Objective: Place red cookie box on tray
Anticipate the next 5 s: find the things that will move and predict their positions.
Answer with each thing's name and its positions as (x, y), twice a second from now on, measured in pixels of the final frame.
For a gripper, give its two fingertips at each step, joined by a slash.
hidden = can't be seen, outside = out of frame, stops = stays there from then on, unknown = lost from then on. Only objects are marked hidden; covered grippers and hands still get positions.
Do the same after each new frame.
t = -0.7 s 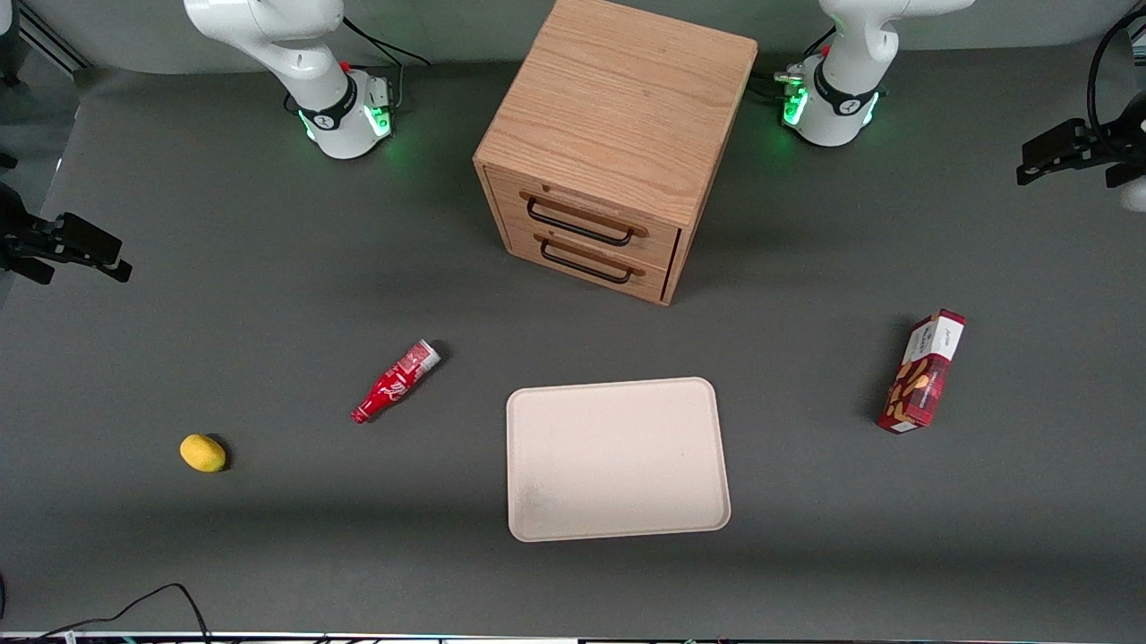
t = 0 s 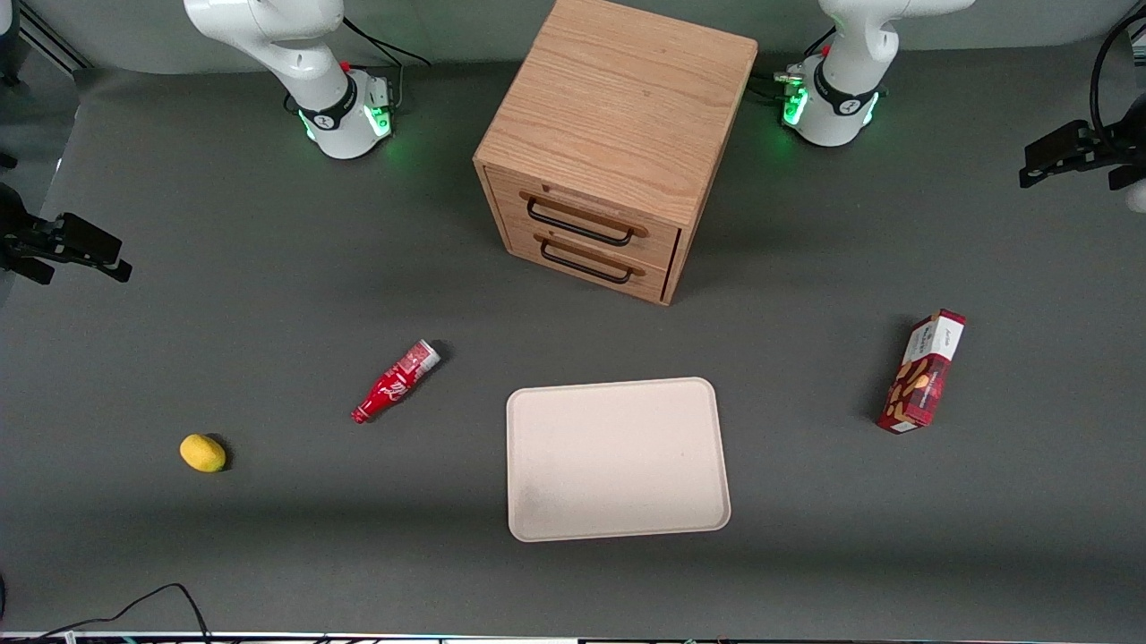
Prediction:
red cookie box: (922, 372) (922, 372) (922, 372) (922, 372) (922, 372) (922, 372) (922, 372) (934, 375) (1005, 329) (946, 295) (834, 346)
gripper: (1022, 181)/(1105, 183) (1053, 204)/(1135, 225) (986, 301)/(1045, 331) (931, 339)/(982, 365) (915, 355)/(964, 380) (908, 361)/(952, 383) (918, 369)/(929, 375) (925, 373)/(935, 378) (998, 334)/(1011, 340) (962, 296)/(976, 298) (795, 342)/(808, 342)

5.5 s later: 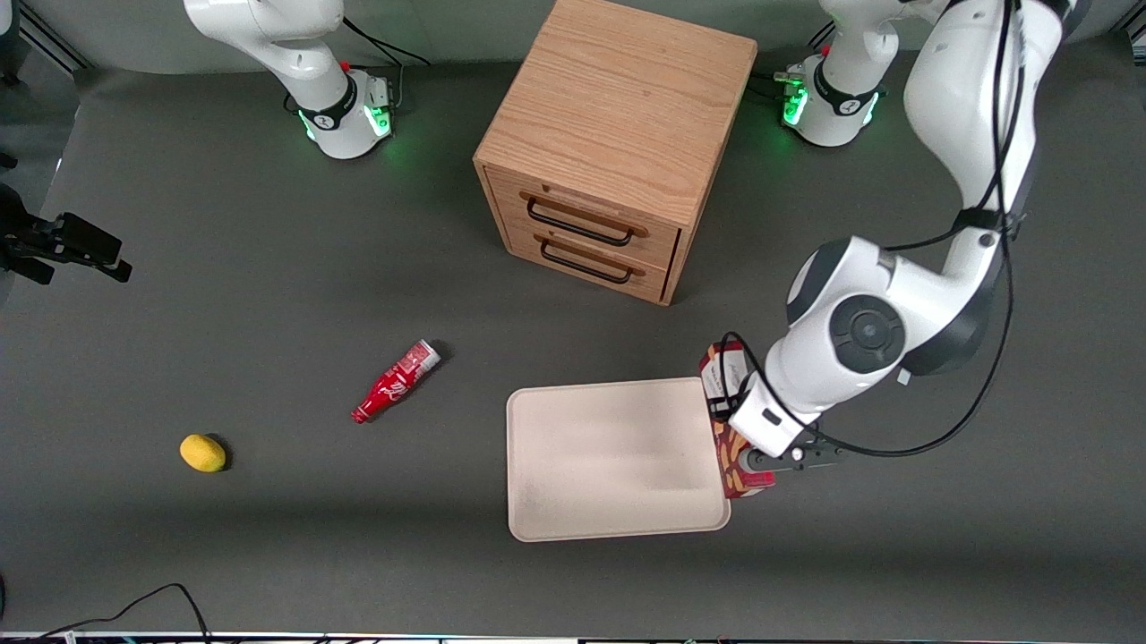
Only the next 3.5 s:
red cookie box: (738, 420) (718, 447) stops
gripper: (730, 417)/(741, 416) (709, 445)/(720, 444) (701, 447)/(720, 445) (696, 444)/(748, 438) (762, 384)/(825, 375) (1012, 256)/(1092, 261) (1024, 194)/(1100, 201) (996, 188)/(1072, 197)

